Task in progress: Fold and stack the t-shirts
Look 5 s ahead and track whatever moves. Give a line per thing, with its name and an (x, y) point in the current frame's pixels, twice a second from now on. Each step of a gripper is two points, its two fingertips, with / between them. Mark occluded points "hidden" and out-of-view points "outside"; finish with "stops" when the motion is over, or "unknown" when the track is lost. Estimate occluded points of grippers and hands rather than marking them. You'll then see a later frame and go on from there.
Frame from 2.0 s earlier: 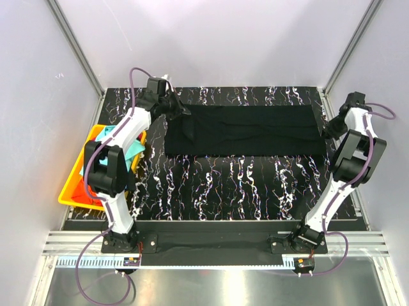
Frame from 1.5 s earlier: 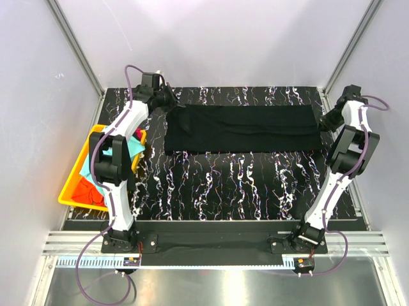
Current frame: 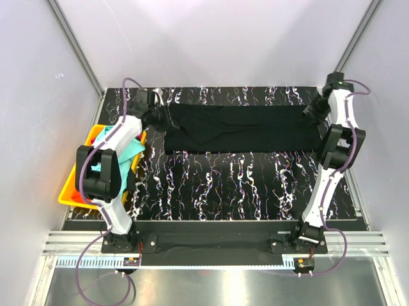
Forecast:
robot's left gripper: (174, 128)/(178, 126) (177, 142)/(180, 141) (172, 148)/(175, 147) (176, 125)/(181, 121) (173, 125)/(177, 120) (173, 126)/(177, 122) (173, 127)/(177, 122) (173, 123)/(178, 117) (176, 124)/(182, 119) (179, 125)/(184, 119) (184, 125)/(189, 119)
robot's right gripper: (303, 120)/(309, 125) (294, 141)/(296, 143) (296, 142)/(300, 144) (260, 122)/(269, 130) (205, 136)/(208, 140) (201, 136)/(205, 141) (202, 142)/(206, 146) (204, 144)/(204, 144) (209, 130)/(209, 130) (220, 115)/(220, 115) (218, 118)/(218, 118)

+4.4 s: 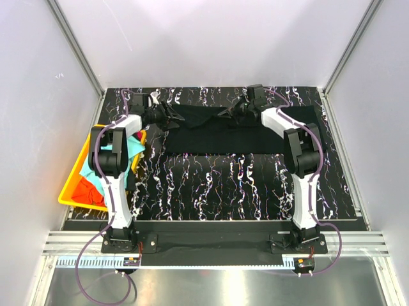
robot's left gripper: (179, 125)/(184, 119) (184, 125)/(188, 119) (185, 122)/(190, 116) (190, 123)/(191, 122) (184, 115)/(184, 115) (183, 116)/(183, 116) (178, 121)/(179, 120) (184, 122)/(185, 120) (191, 120)/(193, 117) (181, 126)/(187, 122) (179, 124)/(185, 120)
robot's right gripper: (219, 116)/(219, 116) (218, 118)/(218, 118) (218, 118)/(218, 118) (218, 118)/(218, 118) (220, 134)/(220, 134) (219, 133)/(219, 133) (214, 140)/(214, 140) (218, 138)/(222, 141) (215, 132)/(217, 133) (215, 141)/(221, 145) (215, 142)/(220, 147)

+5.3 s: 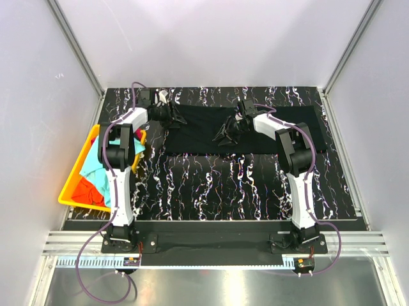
black t-shirt: (245, 129) (245, 129) (245, 129) (245, 129) (245, 129) (245, 129) (245, 129) (248, 130) (252, 131) (250, 133) (240, 144)
robot's left gripper: (180, 126)/(186, 122) (184, 124)/(184, 124) (184, 128)/(184, 128) (180, 128)/(180, 128) (176, 136)/(179, 133) (186, 120)/(189, 118) (189, 130)/(192, 127) (182, 118)/(187, 115) (203, 139)/(210, 136) (192, 137)/(199, 135) (181, 116)/(187, 115)
robot's right gripper: (214, 140)/(219, 145) (214, 139)/(217, 143) (216, 141)/(216, 141) (217, 143)/(217, 143) (217, 145)/(219, 146) (222, 126)/(225, 128) (220, 136)/(220, 136) (234, 123)/(242, 131) (259, 132)/(272, 137) (255, 150)/(269, 153) (207, 171)/(220, 180)

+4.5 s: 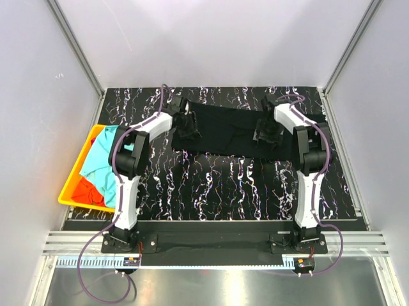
black t-shirt: (250, 133) (240, 144) (230, 156) (225, 163) (227, 164) (219, 161) (206, 157) stops
robot's left gripper: (193, 138)/(200, 135) (181, 117)/(187, 116) (189, 108)/(194, 105) (197, 105)/(210, 102) (200, 128)/(212, 122) (203, 118)/(213, 111) (204, 113)/(213, 107) (177, 120)/(189, 116) (160, 198)/(174, 193) (162, 211)/(172, 206) (168, 214)/(176, 209)
robot's right gripper: (257, 148)/(271, 151) (209, 171)/(222, 179) (184, 150)/(192, 164) (203, 159)/(219, 164) (227, 179)/(245, 177) (221, 191)/(239, 192) (194, 184)/(209, 193) (210, 177)/(226, 181) (234, 204)/(245, 208) (236, 214)/(242, 218) (234, 216)/(240, 219)

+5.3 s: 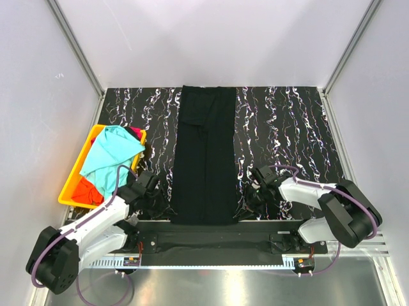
black t-shirt: (205, 157) (205, 157) (208, 162) (208, 149) (208, 142) (208, 136) (207, 132) (206, 130) (206, 130) (206, 130) (208, 136)
robot's left gripper: (171, 216)/(176, 213) (173, 216)/(173, 216) (177, 219)/(177, 219) (184, 182)/(184, 182) (181, 152)/(181, 152) (182, 137)/(182, 137) (181, 135)/(181, 135) (181, 132)/(181, 132) (167, 115)/(170, 112) (190, 152)/(193, 150) (185, 164)/(187, 163)
robot's right gripper: (234, 216)/(238, 219) (235, 218)/(235, 218) (240, 221)/(240, 221) (239, 183)/(239, 183) (238, 149)/(238, 149) (237, 134)/(237, 134) (237, 136)/(237, 136) (235, 133)/(235, 133) (246, 112)/(251, 120) (224, 150)/(226, 151) (227, 168)/(228, 169)

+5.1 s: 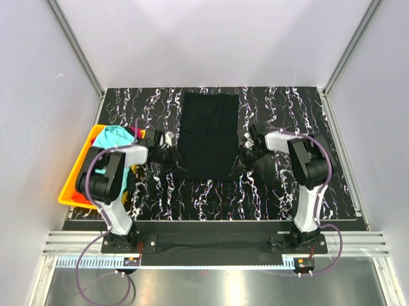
black t-shirt: (208, 138) (210, 144) (212, 150) (212, 150) (212, 150) (212, 150) (213, 149) stops
robot's left gripper: (185, 171)/(187, 169) (185, 184)/(188, 183) (185, 191)/(188, 190) (185, 194)/(187, 192) (184, 194)/(187, 192) (194, 154)/(196, 153) (190, 153)/(191, 152) (179, 152)/(184, 149) (177, 190)/(183, 182) (179, 193)/(183, 186) (182, 190)/(184, 185)
robot's right gripper: (231, 175)/(232, 176) (236, 184)/(240, 187) (209, 187)/(211, 188) (221, 192)/(223, 193) (238, 194)/(242, 196) (230, 154)/(236, 159) (238, 145)/(243, 151) (250, 151)/(259, 161) (247, 190)/(253, 200) (246, 183)/(250, 192) (245, 182)/(247, 187)

